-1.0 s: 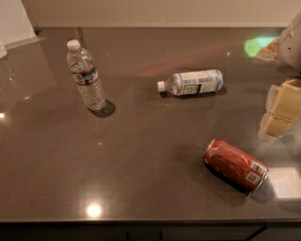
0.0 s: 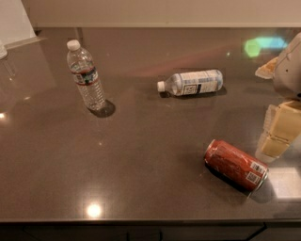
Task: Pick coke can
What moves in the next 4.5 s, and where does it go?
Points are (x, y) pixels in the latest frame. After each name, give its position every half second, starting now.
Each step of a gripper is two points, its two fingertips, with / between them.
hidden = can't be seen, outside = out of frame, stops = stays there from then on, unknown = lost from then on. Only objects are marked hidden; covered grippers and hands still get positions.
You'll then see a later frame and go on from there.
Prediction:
red coke can: (236, 165) (236, 165) (236, 165) (236, 165) (236, 165) (236, 164) (234, 161) (231, 145) (228, 130) (226, 113)
robot gripper: (262, 159)/(257, 74) (253, 174)/(254, 90) (243, 187)/(252, 108) (235, 195)/(250, 123) (231, 194)/(247, 129) (229, 189)/(242, 136) (228, 177)/(236, 144) (226, 162)/(232, 126) (224, 147)/(229, 109) (222, 131)/(225, 91)

